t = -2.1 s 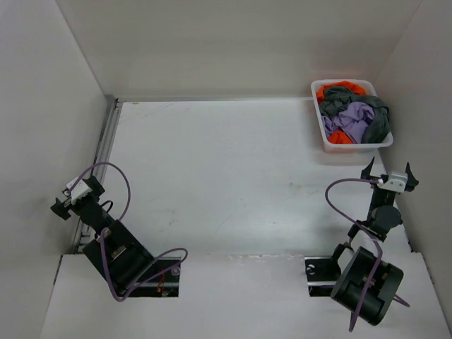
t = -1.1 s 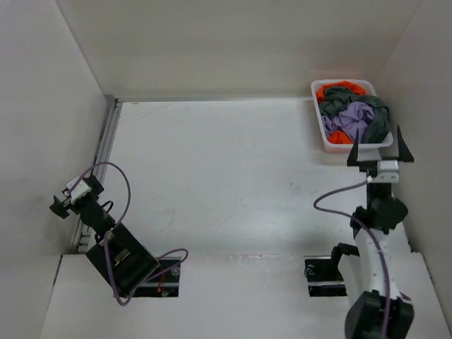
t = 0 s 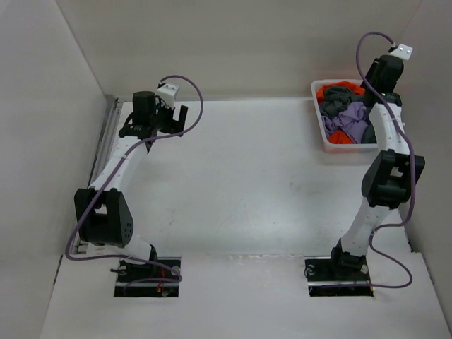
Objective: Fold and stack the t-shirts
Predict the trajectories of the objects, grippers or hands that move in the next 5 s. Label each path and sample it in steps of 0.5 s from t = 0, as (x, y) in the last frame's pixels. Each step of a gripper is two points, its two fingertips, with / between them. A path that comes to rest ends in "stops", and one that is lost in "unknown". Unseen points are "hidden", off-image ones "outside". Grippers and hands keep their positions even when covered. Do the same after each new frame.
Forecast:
purple t-shirt: (350, 121) (350, 121) (350, 122) (347, 118) (326, 105) (269, 132) (244, 164) (244, 164) (244, 164) (189, 130) (205, 136)
robot's left gripper: (159, 115)/(184, 124) (165, 117)/(189, 126) (167, 117)/(191, 127) (166, 116)/(190, 125) (142, 108)/(171, 116) (127, 107)/(157, 113) (162, 137)/(186, 147) (168, 168)/(189, 176) (189, 172)/(190, 172) (121, 77)/(124, 77) (208, 45)/(210, 46)
robot's right gripper: (372, 79)/(383, 83) (360, 96)/(371, 102) (361, 106)/(361, 106) (363, 92)/(363, 92) (341, 23)/(341, 23) (282, 47)/(282, 47) (257, 139)/(270, 138) (247, 157)/(264, 156) (247, 163)/(263, 163) (239, 141)/(239, 141) (246, 130)/(261, 132)

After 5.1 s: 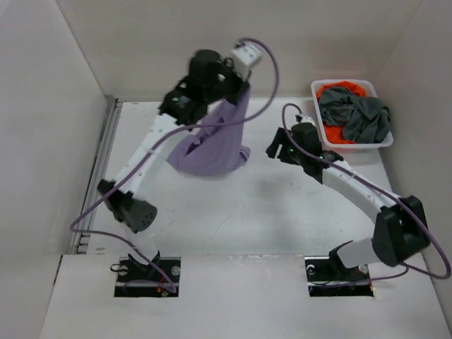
purple t-shirt: (213, 140) (222, 156) (222, 157) (222, 157) (221, 157) (218, 157) (217, 157) (216, 157) (212, 159) stops
robot's left gripper: (248, 84)/(250, 86) (229, 108)/(242, 122) (161, 127)/(177, 131) (161, 144)/(175, 148) (165, 157)/(167, 157) (156, 152)/(158, 153) (154, 154)/(157, 154) (154, 152)/(157, 152) (150, 155)/(152, 156) (154, 167)/(156, 167) (156, 167)/(159, 168)
robot's right gripper: (268, 149)/(283, 154) (298, 144)/(319, 155) (282, 125)/(302, 132) (281, 137)/(301, 142) (279, 138)/(298, 143) (272, 138)/(286, 147) (278, 131)/(291, 142) (282, 149)/(282, 149) (280, 177)/(280, 177) (271, 145)/(284, 151) (271, 135)/(290, 143)

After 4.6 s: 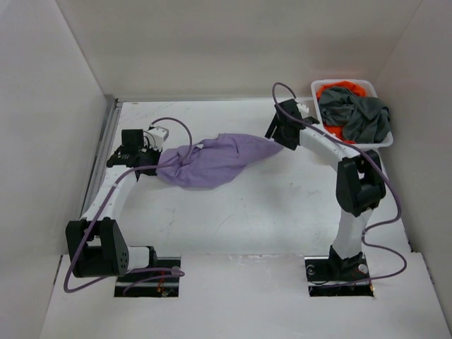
purple t-shirt: (211, 160) (210, 160) (209, 160) (210, 164) (214, 171) (215, 172) (215, 171) (212, 150) (209, 133) (214, 150) (214, 151)
robot's left gripper: (154, 167)/(156, 168) (157, 166)/(159, 167) (156, 161)/(159, 163) (150, 161)/(153, 163) (141, 172)/(155, 176) (140, 152)/(155, 155) (154, 137)/(167, 139) (160, 135)/(162, 135) (114, 71)/(117, 72) (135, 185)/(150, 192) (140, 185)/(152, 195)
robot's right gripper: (270, 138)/(286, 145) (271, 138)/(290, 146) (271, 146)/(282, 150) (277, 161)/(277, 161) (277, 203)/(277, 203) (278, 199)/(278, 199) (278, 196)/(278, 196) (276, 141)/(276, 141) (304, 97)/(304, 97) (278, 202)/(286, 204) (282, 191)/(297, 196)

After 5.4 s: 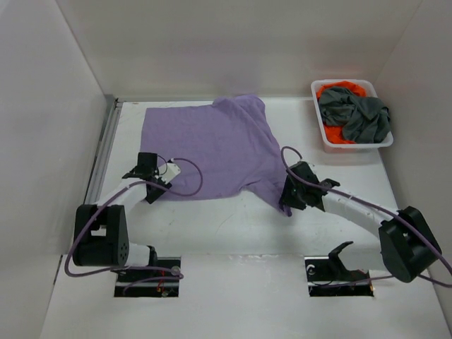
purple t-shirt: (213, 151) (207, 142) (271, 102) (268, 125) (260, 150) (261, 187) (260, 192) stops
robot's left gripper: (141, 186)/(150, 196) (133, 149)/(135, 150) (114, 60)/(118, 62) (181, 127)/(193, 144) (187, 141)/(199, 160) (200, 175)/(206, 194) (216, 187)/(220, 202) (216, 196)/(218, 204) (208, 199)/(211, 209) (210, 198)/(214, 209) (216, 186)/(221, 199)
robot's right gripper: (280, 202)/(288, 204) (282, 134)/(282, 134) (323, 46)/(323, 46) (265, 72)/(265, 72) (296, 40)/(296, 40) (287, 104)/(287, 104) (298, 121)/(298, 121) (302, 121)/(302, 121) stops

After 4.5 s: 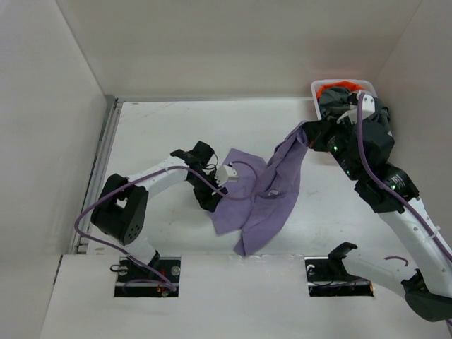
purple t-shirt: (260, 194) (260, 194) (260, 194) (262, 188) (263, 178) (241, 172) (233, 128) (237, 97) (219, 153) (213, 171) (212, 170)
robot's left gripper: (211, 200)/(214, 210) (215, 184)/(221, 196) (213, 204)/(217, 216) (206, 198)/(207, 199) (118, 124)/(120, 126) (130, 111)/(132, 113) (123, 51)/(125, 52) (122, 100)/(124, 101) (133, 193)/(134, 194) (124, 200)/(126, 201) (122, 200)/(125, 202)
robot's right gripper: (305, 122)/(305, 122) (304, 122)/(304, 122) (303, 123)/(303, 123) (308, 126)/(308, 126) (379, 141)/(379, 141) (330, 98)/(330, 98) (306, 30)/(306, 30) (307, 97)/(307, 97) (287, 194)/(287, 194) (283, 187)/(283, 187) (277, 175)/(277, 175)

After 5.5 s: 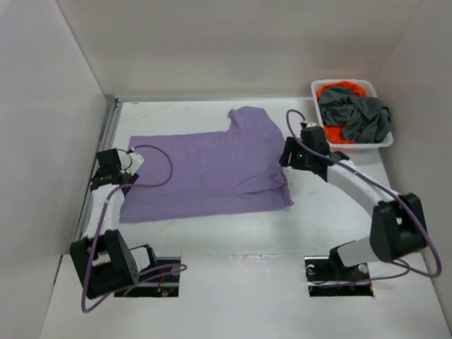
purple t-shirt: (210, 170) (210, 170) (213, 172) (216, 174) (219, 177) stops
robot's left gripper: (101, 181)/(115, 190) (110, 195)/(122, 209) (111, 188)/(120, 204) (183, 127)/(189, 145) (270, 175)/(273, 187) (272, 186)/(274, 194) (271, 186)/(273, 191) (273, 191)/(273, 192) (264, 172)/(264, 173) (248, 164)/(254, 173) (152, 185)/(156, 201)
robot's right gripper: (280, 161)/(293, 163) (284, 196)/(295, 201) (284, 202)/(284, 202) (295, 215)/(301, 220) (301, 209)/(307, 214) (298, 216)/(304, 220) (296, 213)/(303, 219) (295, 215)/(303, 222) (294, 218)/(294, 218) (294, 217)/(294, 217) (300, 215)/(300, 215)

